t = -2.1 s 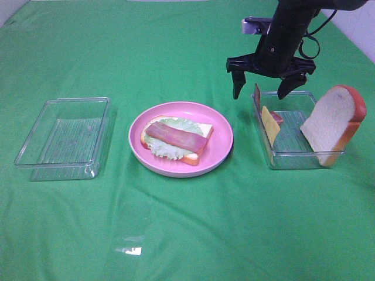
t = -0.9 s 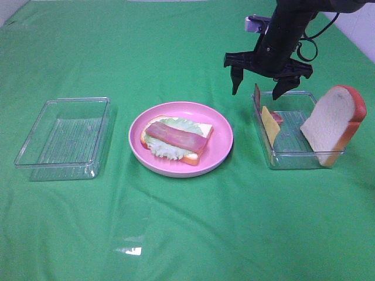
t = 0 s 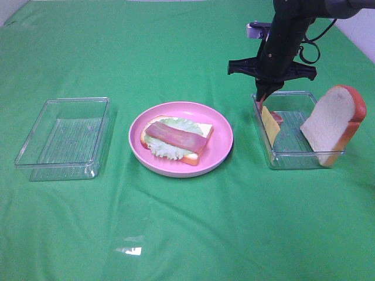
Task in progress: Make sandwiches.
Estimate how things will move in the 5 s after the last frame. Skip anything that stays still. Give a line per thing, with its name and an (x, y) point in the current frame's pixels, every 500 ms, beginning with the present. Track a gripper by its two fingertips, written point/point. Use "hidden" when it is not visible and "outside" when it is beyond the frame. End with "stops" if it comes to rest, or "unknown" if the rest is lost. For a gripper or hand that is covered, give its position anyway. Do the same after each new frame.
bacon strip: (267, 108) (269, 104) (276, 63) (230, 70) (163, 108) (154, 126) (171, 127) (175, 129) stops
black robot gripper: (258, 101)/(262, 101) (260, 92)/(264, 92) (274, 48)/(277, 47) (226, 55)/(231, 54) (165, 92)/(170, 91) (165, 112)/(169, 110) (181, 114)/(191, 111) (178, 105)/(210, 96) (200, 100)/(245, 87) (238, 103)/(287, 91) (248, 119)/(297, 109)

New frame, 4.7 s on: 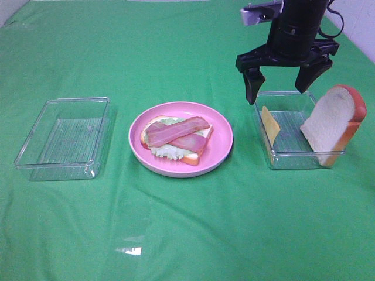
yellow cheese slice: (270, 126) (270, 126) (270, 126) (270, 126) (271, 126) (275, 114) (273, 87) (246, 71) (190, 85) (161, 107) (171, 129)
black robot gripper: (251, 104)/(301, 93) (247, 127)/(295, 117) (248, 139)/(287, 131) (258, 136)/(277, 132) (264, 135)/(274, 132) (274, 118)/(277, 116) (273, 87)/(276, 84) (245, 70)/(248, 67) (188, 83)/(191, 80) (160, 106)/(163, 103) (176, 129)/(179, 127)

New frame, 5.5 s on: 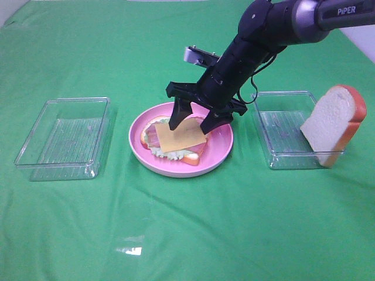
plain white bread slice: (333, 124) (333, 124) (333, 124) (333, 124) (331, 122) (325, 117) (309, 83) (251, 56) (176, 104) (170, 120) (180, 123)
black robot gripper: (172, 129)/(204, 133) (208, 68)/(253, 61) (286, 47)/(337, 40) (319, 79)/(371, 76) (316, 113)/(362, 110) (319, 108)/(348, 104) (309, 73)/(328, 71) (253, 45)/(271, 45) (178, 93)/(196, 91) (169, 110)/(192, 107) (183, 90)/(225, 85)

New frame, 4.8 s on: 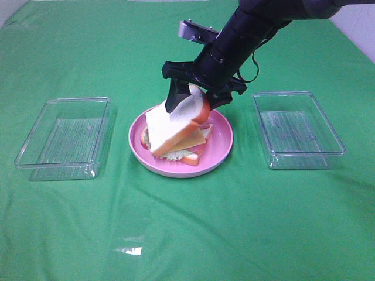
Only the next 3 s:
plain white bread slice: (177, 121) (184, 127) stops
black robot gripper: (168, 112)/(206, 110) (206, 58)/(254, 49) (260, 54)/(318, 39) outside outside outside outside

